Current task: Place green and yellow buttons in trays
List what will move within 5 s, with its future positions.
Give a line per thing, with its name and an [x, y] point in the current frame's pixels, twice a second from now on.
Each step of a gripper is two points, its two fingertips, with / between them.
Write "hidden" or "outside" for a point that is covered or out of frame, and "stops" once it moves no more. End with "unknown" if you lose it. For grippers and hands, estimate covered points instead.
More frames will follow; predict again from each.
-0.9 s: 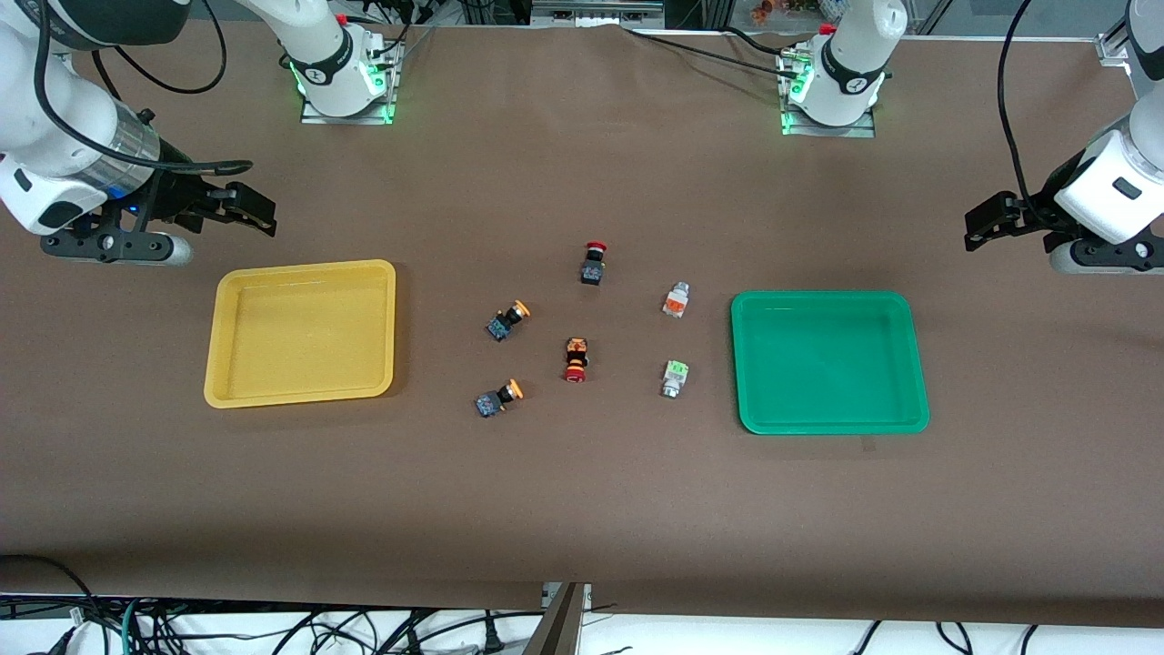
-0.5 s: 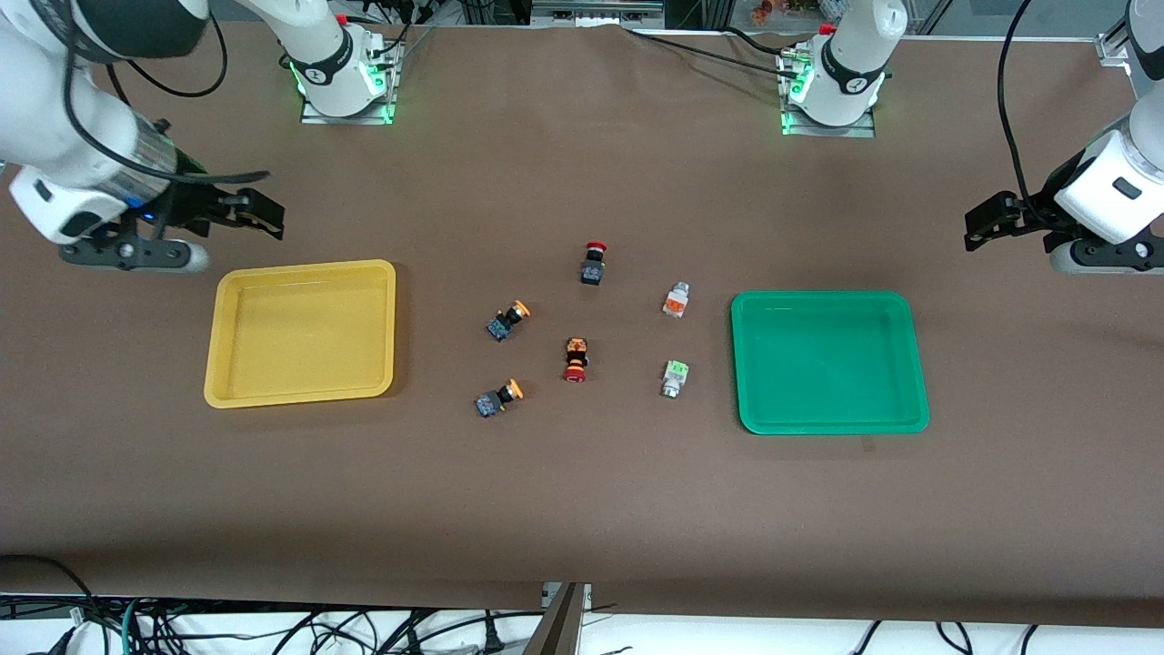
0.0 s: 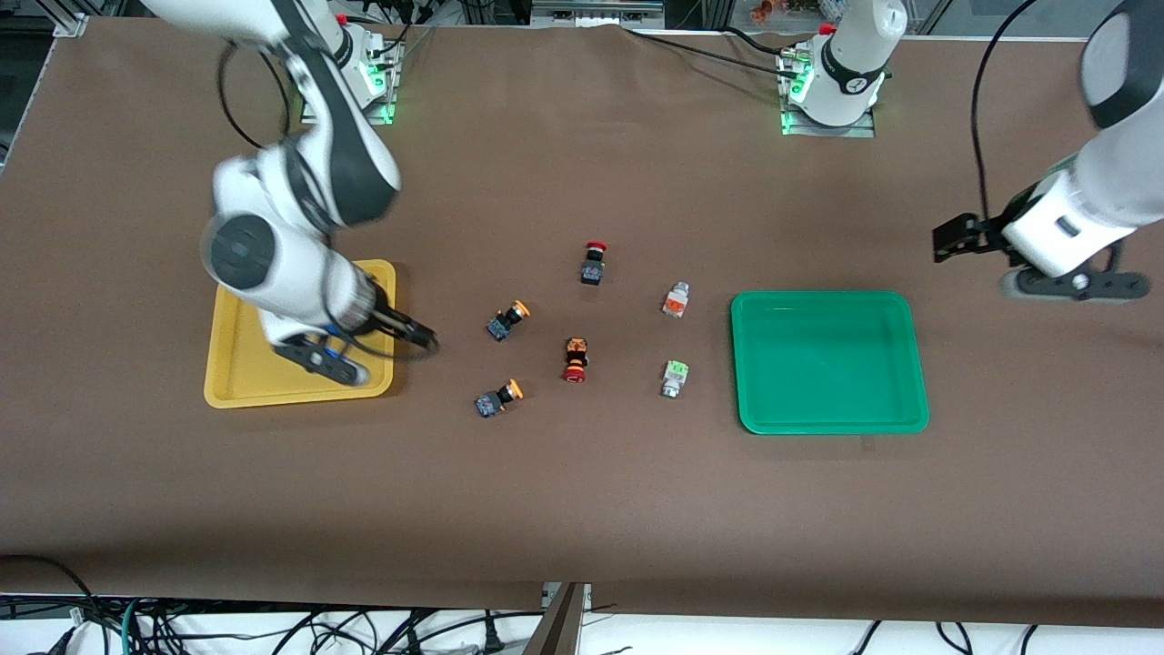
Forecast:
yellow-capped black button: [498, 397] [498, 397] [498, 395] [456, 385] [366, 362] [312, 344] stops
yellow-capped black button: [507, 320] [507, 320] [507, 320] [507, 320] [507, 320] [507, 320] [507, 320] [507, 320] [474, 322] [423, 324] [372, 327]
white and green button: [675, 378] [675, 378] [675, 378] hidden hidden hidden hidden hidden hidden hidden [786, 357]
robot's left gripper: [933, 256]/[1001, 260] [766, 333]/[820, 343] [645, 366]/[693, 378] [646, 374]/[692, 388] [655, 377]/[691, 388] [679, 371]/[696, 375] [780, 358]/[799, 359] [770, 357]/[804, 359] [697, 305]/[746, 314] [655, 291]/[699, 302] [660, 301]/[684, 308]
robot's right gripper: [382, 321]/[429, 344] [475, 373]/[506, 406] [483, 380]/[509, 413] [472, 387]/[488, 402] [345, 360]/[367, 366] [303, 344]/[330, 347] [361, 335]/[403, 354] [485, 310]/[521, 337] [488, 304]/[516, 327] [454, 314]/[473, 324] [346, 322]/[367, 326]

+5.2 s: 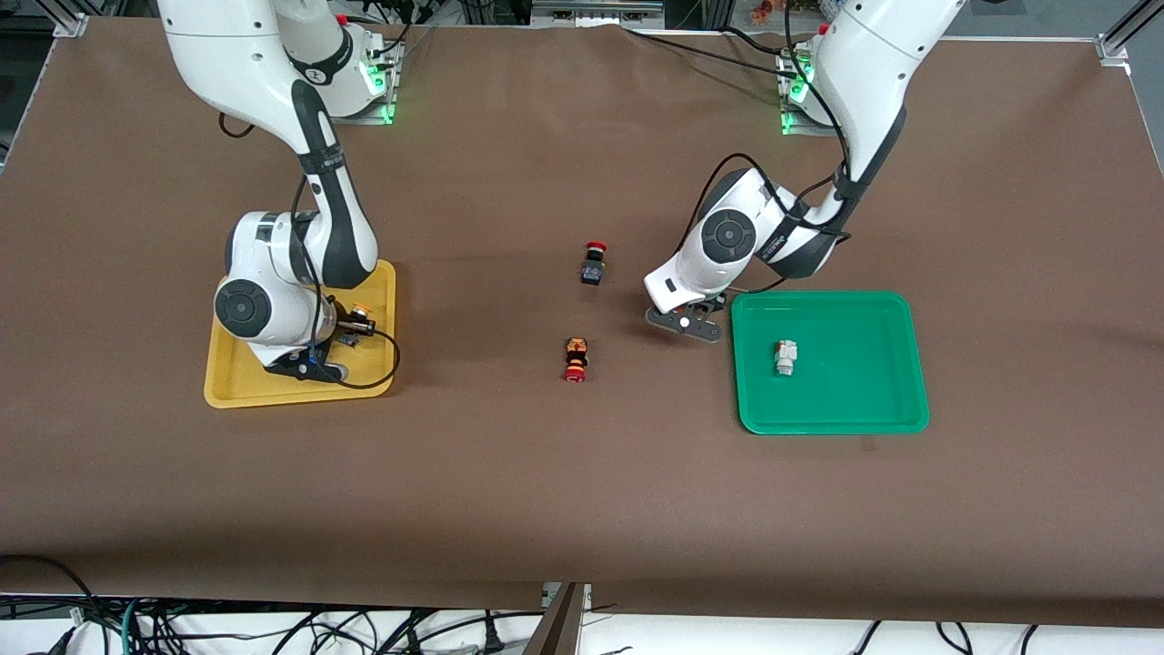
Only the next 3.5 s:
robot's left gripper: [667, 300]/[686, 305] [761, 290]/[784, 293] [865, 358]/[888, 362] [858, 359]/[900, 368] [960, 293]/[1036, 298] [990, 287]/[1062, 285] [982, 242]/[1051, 238] unknown
robot's right gripper: [344, 324]/[365, 328] [338, 319]/[383, 332] [299, 274]/[354, 282] [222, 211]/[285, 216] [193, 215]/[257, 216] [189, 221]/[255, 222] [192, 226]/[258, 226] unknown

